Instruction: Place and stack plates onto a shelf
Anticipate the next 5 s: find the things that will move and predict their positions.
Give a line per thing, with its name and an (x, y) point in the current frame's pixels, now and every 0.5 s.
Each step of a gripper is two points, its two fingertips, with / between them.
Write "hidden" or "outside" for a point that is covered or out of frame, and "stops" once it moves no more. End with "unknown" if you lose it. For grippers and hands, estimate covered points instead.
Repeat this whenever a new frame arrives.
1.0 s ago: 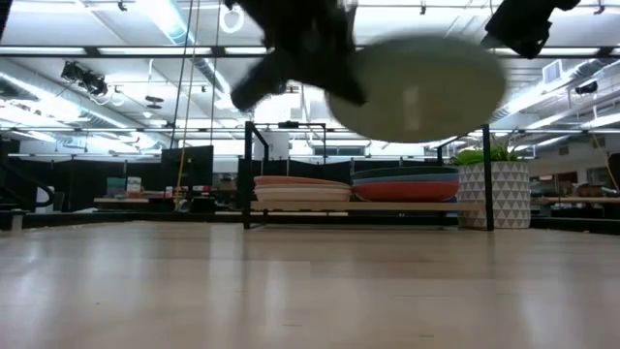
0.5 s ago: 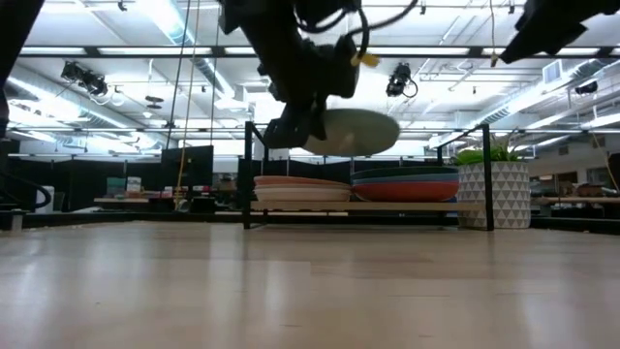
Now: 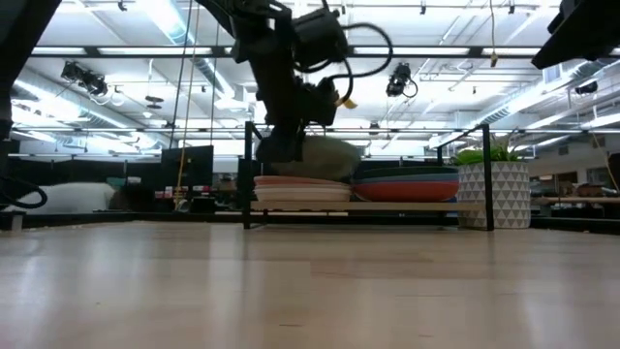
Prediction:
pale green plate: (312, 159) (303, 168) (302, 174) stops
robot's left gripper: (302, 155)/(301, 158) (295, 165)/(293, 171) (306, 132)/(305, 135) (310, 145)/(314, 152) (300, 151)/(303, 160) (312, 91)/(315, 93) (254, 89)/(253, 88) (201, 82)/(198, 79) (177, 81)/(171, 75) (170, 65)/(160, 58) (171, 73)/(161, 64)
robot's right gripper: (548, 52)/(537, 66) (545, 48)/(534, 62) (543, 50)/(531, 63) (531, 49)/(520, 59) (529, 47)/(518, 57) (517, 88)/(510, 92) (463, 76)/(459, 82) (473, 60)/(469, 66) (487, 64)/(483, 71) (484, 77)/(481, 85) (484, 76)/(481, 83)

